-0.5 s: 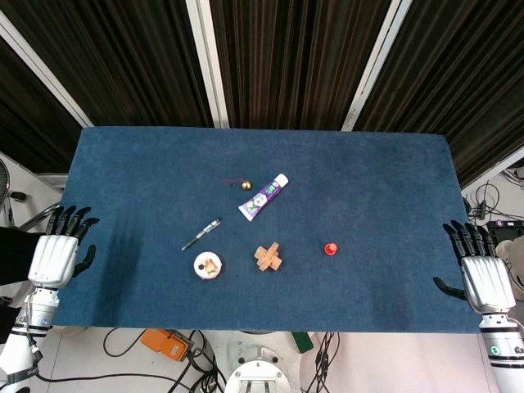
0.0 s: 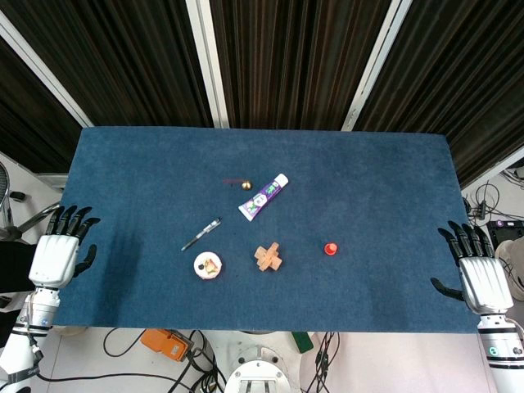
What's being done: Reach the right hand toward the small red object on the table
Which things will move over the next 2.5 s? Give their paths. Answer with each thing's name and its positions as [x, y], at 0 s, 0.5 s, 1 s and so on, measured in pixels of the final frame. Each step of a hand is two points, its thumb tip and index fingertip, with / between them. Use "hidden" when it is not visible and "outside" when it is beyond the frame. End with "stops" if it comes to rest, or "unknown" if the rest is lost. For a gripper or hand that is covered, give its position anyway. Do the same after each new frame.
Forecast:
right robot hand: [431, 278]/[439, 229] [390, 265]/[388, 232] [359, 255]/[354, 234] [344, 254]/[339, 237] [334, 254]/[331, 242] [329, 248]/[326, 237]

